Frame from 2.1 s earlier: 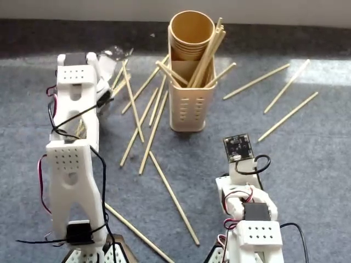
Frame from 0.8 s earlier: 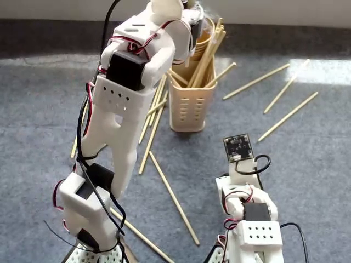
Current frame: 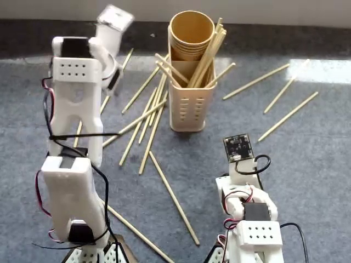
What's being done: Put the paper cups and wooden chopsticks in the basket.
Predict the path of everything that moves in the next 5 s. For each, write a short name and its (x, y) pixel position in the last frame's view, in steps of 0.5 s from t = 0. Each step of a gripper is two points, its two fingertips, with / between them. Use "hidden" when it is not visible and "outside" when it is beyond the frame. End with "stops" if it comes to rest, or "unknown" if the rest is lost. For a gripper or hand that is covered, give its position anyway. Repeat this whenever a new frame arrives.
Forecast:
wooden chopstick: (206, 65) (207, 65) (214, 65) (211, 66) stops
wooden chopstick: (134, 123) (135, 124) (138, 125) (99, 77) (180, 47) (212, 44) (214, 70) stops
wooden chopstick: (138, 127) (141, 127) (145, 122) (101, 76) (182, 50) (214, 48) (217, 76) stops
beige plastic basket: (191, 82) (192, 82) (198, 82) stops
stack of brown paper cups: (191, 36) (193, 36) (202, 35) stops
left gripper: (97, 91)/(111, 98) (121, 129)/(136, 138) (132, 128)/(136, 131) (94, 85)/(99, 88) (182, 39)/(187, 40) (217, 27)/(225, 31) (187, 33)/(203, 39) (86, 23)/(105, 26) outside outside outside

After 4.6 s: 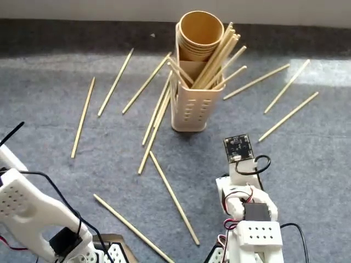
wooden chopstick: (83, 117) (83, 117) (83, 117) (86, 117) (75, 97) hidden hidden (216, 55) (211, 58) (205, 61) (200, 63)
wooden chopstick: (116, 82) (116, 82) (117, 81) (119, 79) (95, 53) hidden hidden hidden hidden hidden hidden
left gripper: outside (96, 135)/(126, 145) (86, 123)/(112, 129) (82, 111)/(96, 114) (76, 86)/(80, 87) (113, 39)/(119, 40) (178, 13)/(184, 15) (219, 13)/(225, 15) (212, 21)/(223, 25) (205, 29)/(220, 34) (198, 37)/(215, 43)

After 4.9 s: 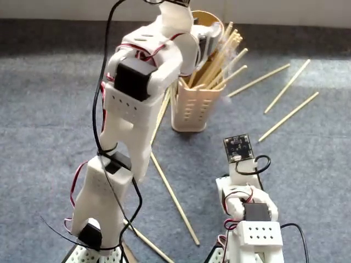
wooden chopstick: (288, 117) (288, 117) (288, 117) (288, 117) (288, 117) (288, 117) (297, 95) (270, 50) (217, 28) (231, 23) (244, 18)
left gripper: (200, 36)/(218, 42) (188, 42)/(204, 47) (176, 47)/(190, 52) (112, 64)/(128, 65) (52, 83)/(70, 80) (63, 102)/(80, 99) (63, 102)/(80, 100) (64, 102)/(81, 100) (66, 102)/(83, 100) stops
right gripper: (225, 174)/(241, 173) (226, 174)/(242, 173) (226, 174)/(242, 173) (245, 145)/(264, 145) (264, 118)/(286, 120) (269, 126)/(290, 129) (284, 107)/(292, 110) (263, 57)/(268, 58) (214, 20)/(220, 20) (226, 17)/(234, 18) (239, 15)/(248, 16)

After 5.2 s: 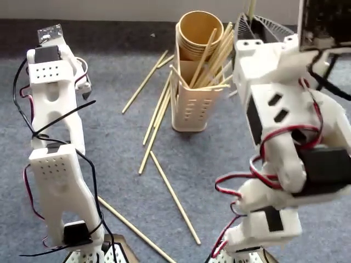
wooden chopstick: (250, 16) (231, 26) (213, 35) (195, 44) (207, 65) stops
wooden chopstick: hidden hidden hidden (287, 87) (287, 87) (287, 87) (294, 71) (301, 56) (277, 34) (219, 9) (209, 15)
right gripper: (243, 14)/(253, 15) (226, 27)/(235, 29) (209, 40)/(216, 42) (191, 54)/(198, 55) (216, 41)/(239, 42) (285, 46)/(307, 55) (290, 50)/(306, 56) (296, 53)/(305, 57) (271, 39)/(277, 40) (214, 8)/(222, 8) (204, 20)/(212, 18)

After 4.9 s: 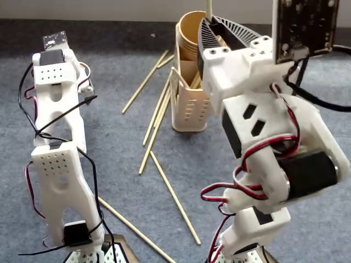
wooden chopstick: (209, 14) (207, 22) (206, 30) (204, 38) (197, 36) (187, 41) (181, 44) (179, 44) (180, 44) (184, 42) (181, 44)
left gripper: (71, 106)/(89, 105) (72, 106)/(89, 105) (72, 106)/(90, 105) (73, 106)/(90, 105) (73, 106)/(90, 105) (73, 106)/(90, 105) (84, 90)/(101, 89) (102, 63)/(119, 64) (123, 40)/(139, 41) (146, 23)/(159, 24) (163, 13)/(171, 16)
right gripper: (205, 18)/(212, 16) (203, 30)/(210, 28) (202, 42)/(209, 41) (200, 54)/(207, 53) (194, 42)/(200, 41) (194, 60)/(210, 59) (209, 91)/(232, 89) (230, 121)/(254, 121) (241, 145)/(264, 145) (238, 159)/(258, 158) (237, 162)/(257, 161)

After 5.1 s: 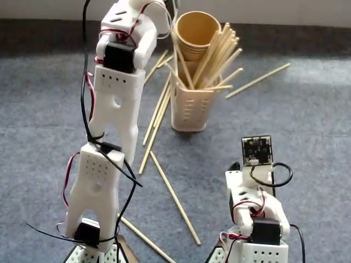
left gripper: (166, 12)/(173, 14) (130, 9)/(143, 11) (151, 21)/(164, 23) (162, 17)/(174, 19) (173, 13)/(184, 16) (140, 11)/(152, 13) (154, 19)/(167, 22) (161, 23)/(174, 26) (136, 36)/(150, 39) (119, 95)/(134, 100) (137, 126)/(151, 133)
right gripper: (237, 162)/(257, 161) (235, 167)/(255, 165) (235, 167)/(255, 165) (235, 167)/(255, 165) (235, 167)/(255, 165) (235, 167)/(255, 165) (235, 167)/(255, 165) (235, 167)/(255, 165) (237, 167)/(257, 166) (241, 167)/(261, 167) (241, 167)/(261, 167)

